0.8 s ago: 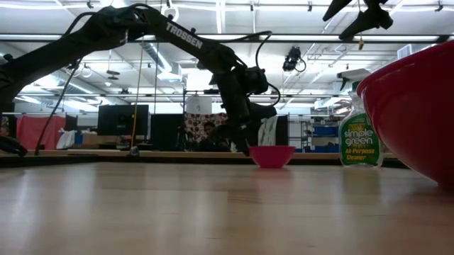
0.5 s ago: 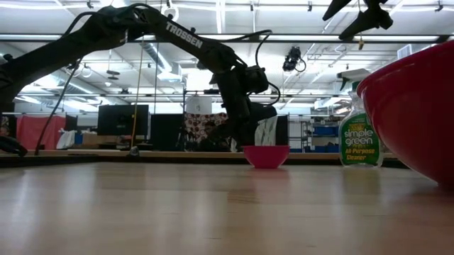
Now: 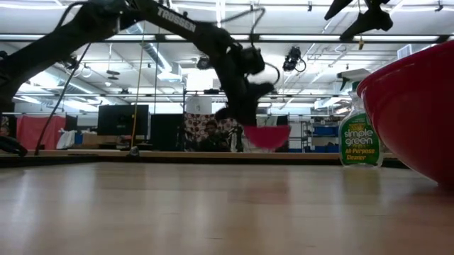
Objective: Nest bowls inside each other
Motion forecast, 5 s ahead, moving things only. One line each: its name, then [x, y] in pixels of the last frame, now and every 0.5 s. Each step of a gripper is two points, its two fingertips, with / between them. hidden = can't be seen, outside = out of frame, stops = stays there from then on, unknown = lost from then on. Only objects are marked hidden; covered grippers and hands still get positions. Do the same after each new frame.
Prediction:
small pink bowl: [267, 137] [311, 56] [379, 2] hidden hidden hidden hidden hidden hidden hidden hidden
robot's left gripper: [255, 135]/[255, 135] [298, 75]/[298, 75] [424, 18]/[426, 16] [447, 102]/[451, 100] [444, 94]/outside [337, 58]/[344, 50] [226, 36]/[227, 26] [157, 53]/[158, 43] [135, 78]/[135, 66] [129, 100]/[131, 88] [129, 104]/[129, 97]
robot's right gripper: [325, 21]/[338, 40] [339, 36]/[353, 49] [337, 41]/[352, 50] [333, 38]/[349, 48] [333, 36]/[348, 48] [341, 11]/[354, 29] [329, 16]/[336, 41] [336, 24]/[340, 52] [336, 47]/[340, 75] [337, 57]/[338, 88] [339, 79]/[340, 102]

